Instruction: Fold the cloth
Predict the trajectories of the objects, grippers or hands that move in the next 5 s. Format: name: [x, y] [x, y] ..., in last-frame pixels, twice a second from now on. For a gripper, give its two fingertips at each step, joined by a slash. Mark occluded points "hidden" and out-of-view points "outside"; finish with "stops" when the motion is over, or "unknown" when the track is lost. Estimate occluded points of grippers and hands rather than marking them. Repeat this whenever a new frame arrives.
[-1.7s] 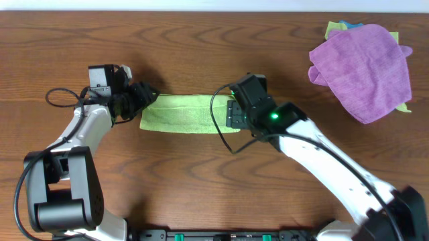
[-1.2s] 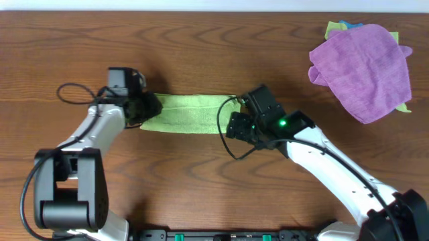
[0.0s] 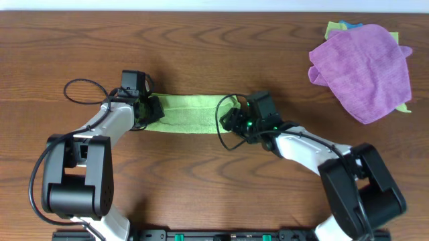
green cloth: [191, 114] [188, 112] [185, 110] [176, 108] [168, 106] [165, 106] [164, 106] stops
robot's left gripper: [156, 114]/[157, 113] [156, 114]/[157, 114] [156, 114]/[156, 114] [156, 114]/[156, 114] [142, 105]/[142, 105] [113, 102]/[113, 101] [112, 102]/[112, 102] [111, 101]/[112, 101] [111, 101]/[112, 101] [106, 111]/[121, 103] [100, 121]/[122, 102]
robot's right gripper: [221, 120]/[236, 128] [228, 119]/[228, 119] [213, 109]/[213, 109] [192, 110]/[192, 110] [180, 106]/[180, 106] [165, 101]/[165, 101] [153, 105]/[153, 105] [152, 107]/[155, 107] [144, 112]/[155, 109] [159, 102]/[188, 97] [220, 97]/[253, 90]

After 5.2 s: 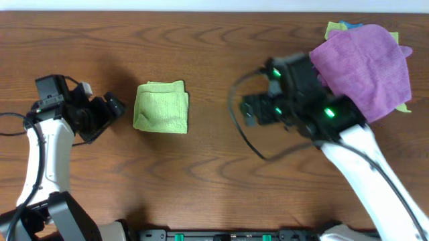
green cloth: [162, 107] [162, 107] [162, 107] [162, 107] [162, 107] [163, 107] [166, 105] [166, 92] [131, 43] [107, 33] [119, 37]
robot's left gripper: [107, 126]/[128, 107] [125, 133]/[140, 115] [137, 130]/[152, 113] [137, 134]/[151, 113] [139, 134]/[150, 113] [147, 119]/[157, 101] [152, 116]/[152, 115] [154, 86]/[154, 85] [123, 38]/[124, 37] [102, 27]/[102, 26] [111, 28]/[112, 27]
robot's right gripper: [244, 109]/[278, 103] [275, 143]/[310, 138] stops

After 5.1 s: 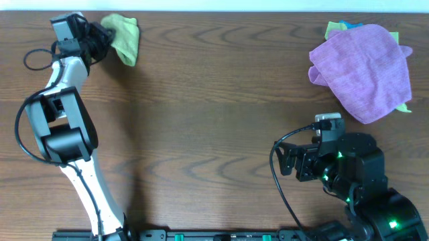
green cloth: [121, 37] [115, 48] stops
robot's left gripper: [114, 34]/[114, 34] [104, 52]/[105, 51] [97, 63]/[110, 45] [92, 66]/[105, 48] [90, 60]/[111, 47] [90, 65]/[116, 53] [81, 76]/[112, 65] [83, 89]/[120, 88] [95, 114]/[135, 122] [114, 148]/[150, 159] [117, 157]/[151, 167]

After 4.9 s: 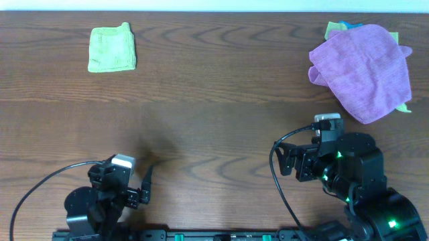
robot's left gripper: [117, 156]/[151, 166] [115, 160]/[149, 168] [108, 162]/[142, 165] [106, 167]/[140, 167] [109, 176]/[142, 176] stops
robot's right gripper: [275, 144]/[310, 140] [275, 144]/[310, 140] [275, 144]/[310, 140] [275, 144]/[310, 140] [275, 144]/[310, 140] [288, 145]/[324, 142] [303, 152]/[339, 151] [301, 157]/[336, 158] stops

